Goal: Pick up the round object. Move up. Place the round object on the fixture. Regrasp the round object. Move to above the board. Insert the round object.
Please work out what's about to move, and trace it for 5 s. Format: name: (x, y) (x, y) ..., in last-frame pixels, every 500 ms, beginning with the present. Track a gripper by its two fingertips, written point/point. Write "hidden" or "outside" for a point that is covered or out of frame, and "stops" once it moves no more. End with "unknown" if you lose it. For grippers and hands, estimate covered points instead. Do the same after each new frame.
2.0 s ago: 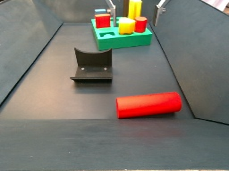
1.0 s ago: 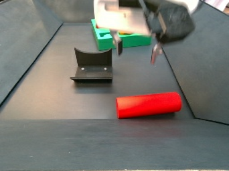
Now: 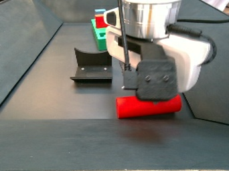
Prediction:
long red cylinder: (148, 105) (148, 105) (147, 103) (145, 96) (142, 88) (142, 88) (142, 86) (144, 85) (145, 74) (148, 57) (152, 40)
gripper: (128, 84)/(154, 101) (132, 90)/(151, 110) (132, 91)/(145, 113) (133, 89)/(145, 111) (131, 83)/(142, 102) (134, 88)/(139, 96) (134, 86)/(139, 94) (135, 86)/(140, 95) (136, 77)/(142, 85) (137, 64)/(143, 73) (140, 47)/(147, 55)

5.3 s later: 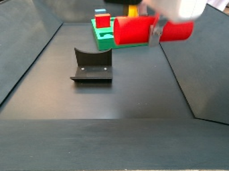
long red cylinder: (153, 30) (132, 22) (111, 15) (91, 10) (89, 11) (91, 13) (91, 14) (93, 30) (93, 50) stops
gripper: (142, 35)/(150, 43) (122, 23)/(131, 28) (103, 17)/(114, 21) (86, 17)/(99, 20) (82, 18)/(96, 20) (84, 16)/(98, 18) (84, 15)/(98, 16) (87, 32)/(99, 31) (87, 54)/(98, 54) (86, 58)/(98, 58) (78, 52)/(103, 52)

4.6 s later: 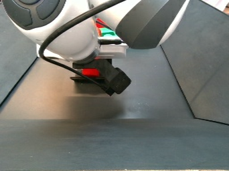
gripper: (86, 58)/(98, 58) (77, 48)/(103, 48) (73, 30)/(102, 30) (71, 4)/(101, 3) outside outside outside outside outside outside (78, 18)/(106, 16)

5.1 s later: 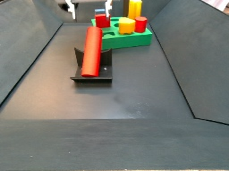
long red cylinder: (92, 51) (92, 51) (88, 45) (82, 24) hidden hidden hidden hidden (122, 0) (118, 0) (119, 1)
gripper: (78, 22)/(106, 20) (80, 40)/(106, 39) (84, 36)/(95, 35) (78, 15)/(90, 15) outside outside outside outside outside outside outside

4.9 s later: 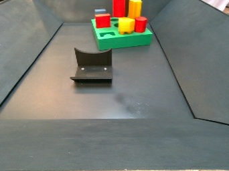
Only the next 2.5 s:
long red cylinder: (119, 0) (119, 3) (119, 6) (120, 10) (122, 14) (122, 17)
gripper: outside outside outside outside (119, 3)/(127, 3) (119, 9)/(126, 9)

